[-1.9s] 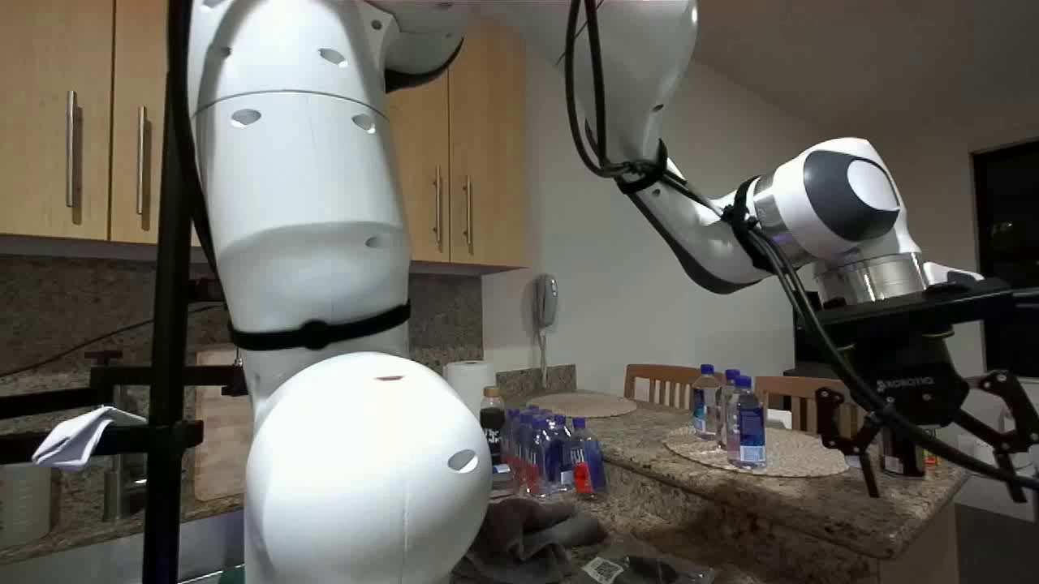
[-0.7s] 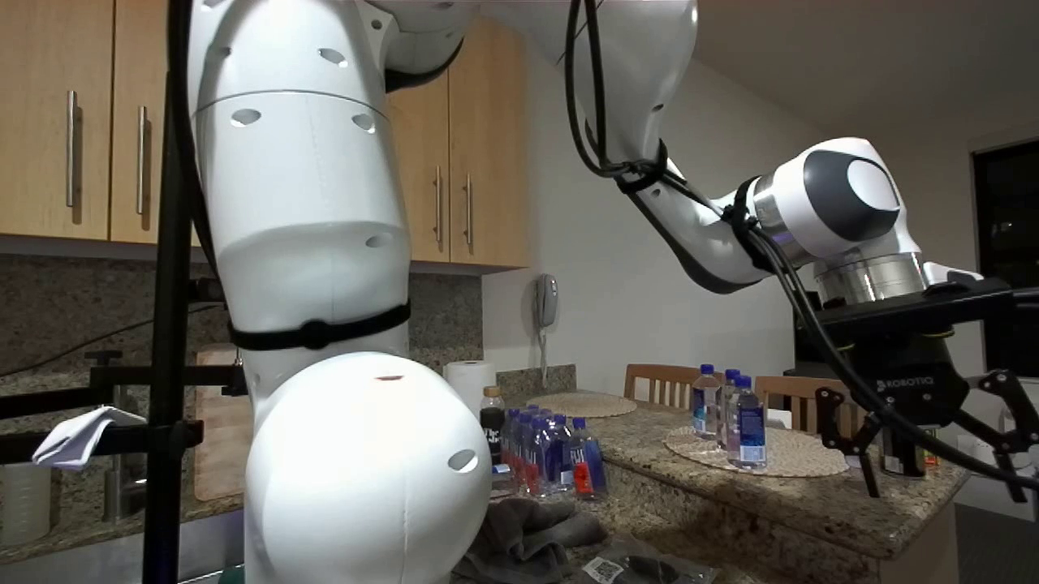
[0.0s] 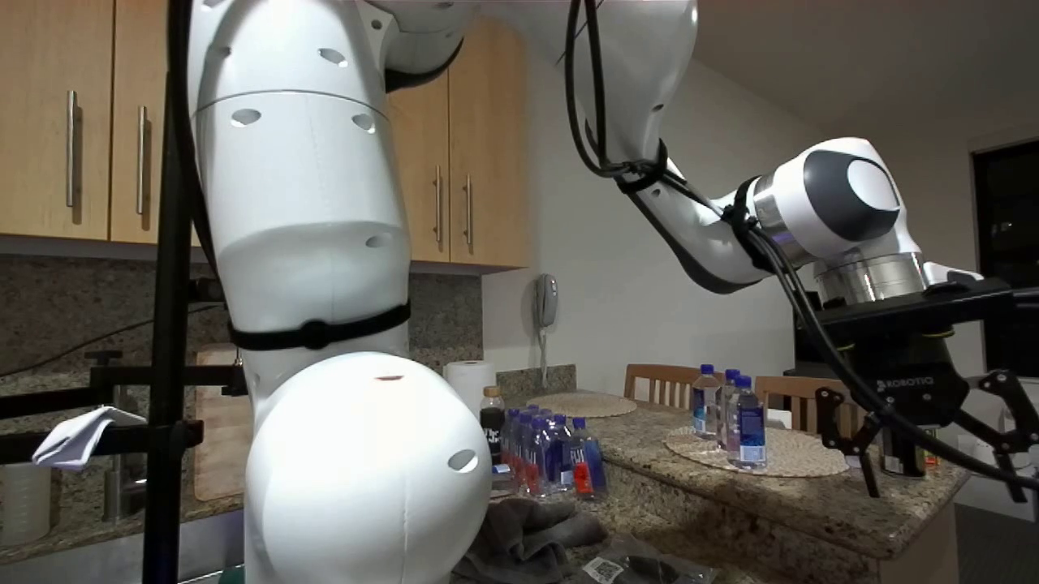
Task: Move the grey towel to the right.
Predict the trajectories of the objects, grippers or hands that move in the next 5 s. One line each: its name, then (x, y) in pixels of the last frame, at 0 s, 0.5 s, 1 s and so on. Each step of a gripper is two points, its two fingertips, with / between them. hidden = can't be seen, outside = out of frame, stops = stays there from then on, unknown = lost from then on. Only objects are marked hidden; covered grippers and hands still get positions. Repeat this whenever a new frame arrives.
gripper: (1014, 500)/(883, 497) (1014, 500)/(883, 497) (963, 500)/(847, 496) (832, 521)/(748, 503) (752, 502)/(686, 487) (668, 483)/(614, 477) (616, 481)/(566, 480) (600, 473)/(553, 472) (594, 491)/(549, 491) (599, 509)/(558, 509) (599, 535)/(561, 528)

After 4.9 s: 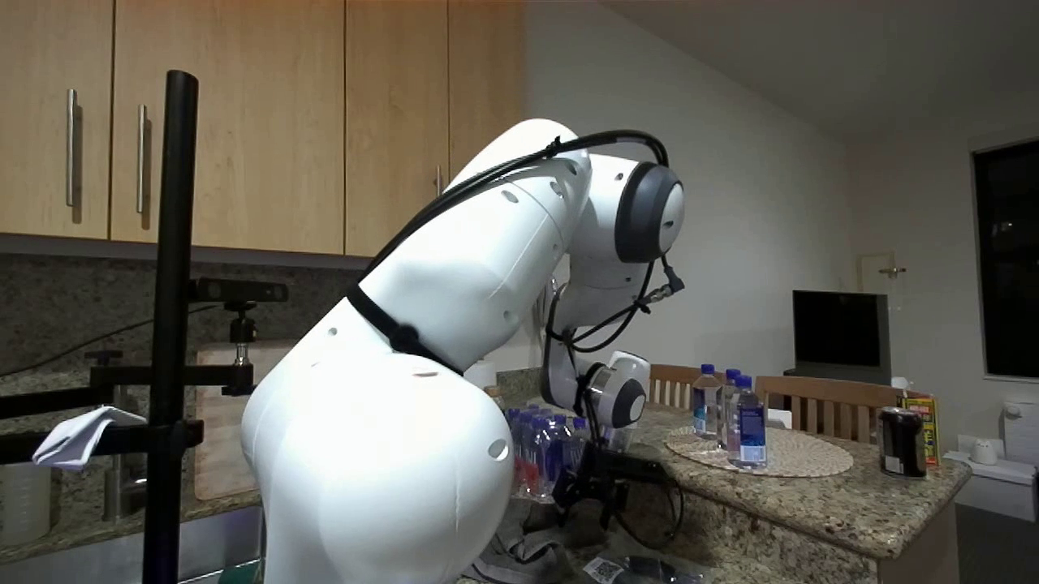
gripper: (600, 530)/(562, 525) (584, 535)/(556, 527) (565, 536)/(554, 531) (575, 517)/(571, 515) (580, 495)/(577, 493) (582, 517)/(567, 508) (589, 528)/(561, 514) (593, 504)/(558, 503) (597, 518)/(557, 529) (586, 540)/(542, 549) (577, 524)/(532, 528)

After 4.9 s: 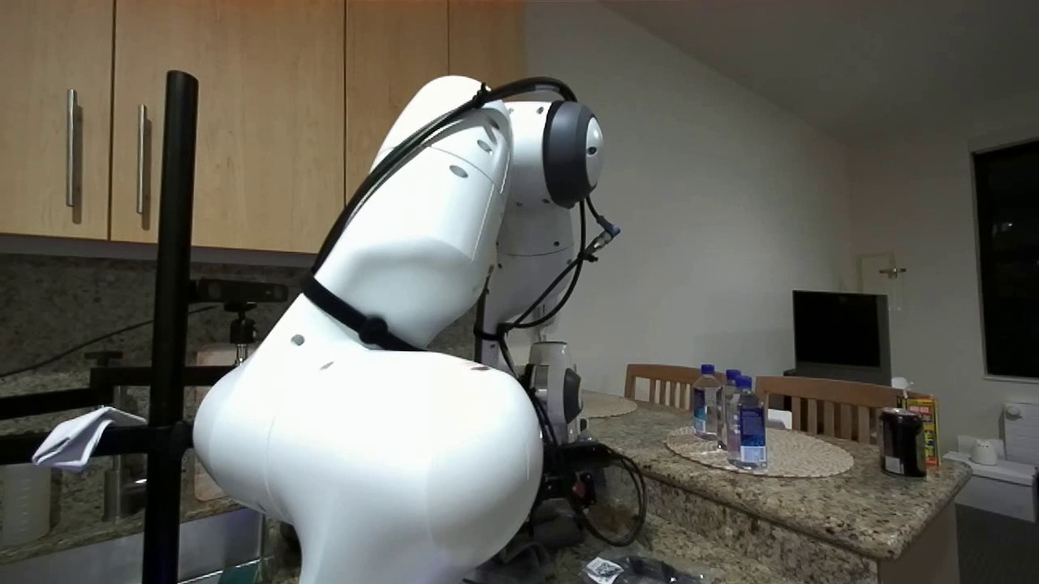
grey towel: (508, 542) (508, 542) (508, 542) (508, 542) (508, 542) (508, 542) (507, 540) (507, 535) (538, 500) (582, 488) (630, 511)
gripper: (578, 527)/(533, 533) (558, 505)/(514, 497) (542, 504)/(500, 483) (515, 514)/(474, 490) (504, 534)/(466, 510) (496, 545)/(471, 530) (490, 532)/(484, 528) (507, 508)/(503, 505) (534, 460)/(530, 459) (570, 450)/(565, 449) (622, 477)/(616, 476)

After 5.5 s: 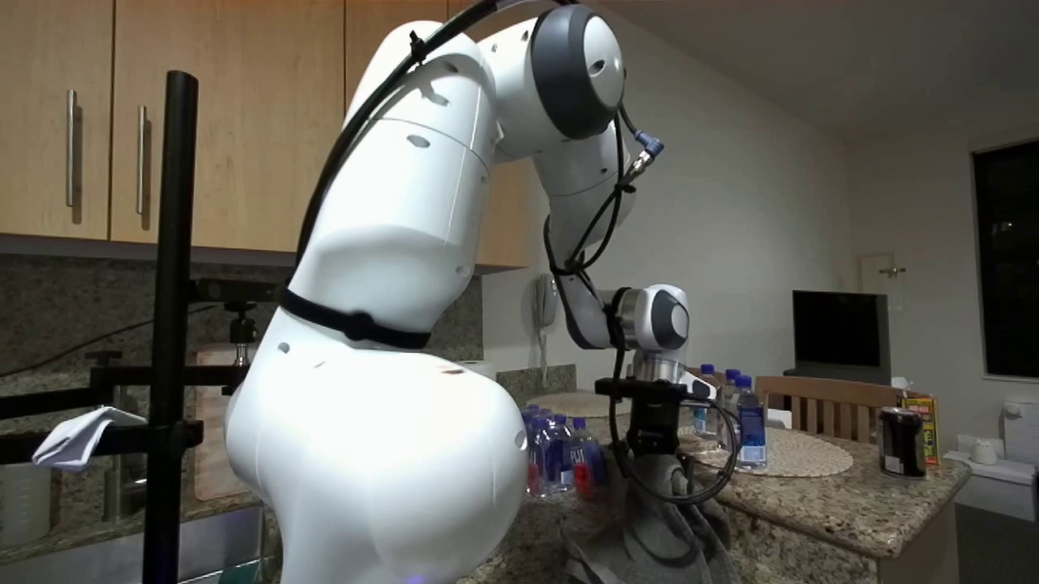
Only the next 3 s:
grey towel: (657, 543) (655, 558) (649, 567) (639, 566) stops
gripper: (650, 513)/(643, 512) (633, 550)/(626, 548) (654, 574)/(629, 563) (701, 540)/(649, 529) (720, 495)/(663, 492) (679, 457)/(627, 458) (650, 428)/(601, 428)

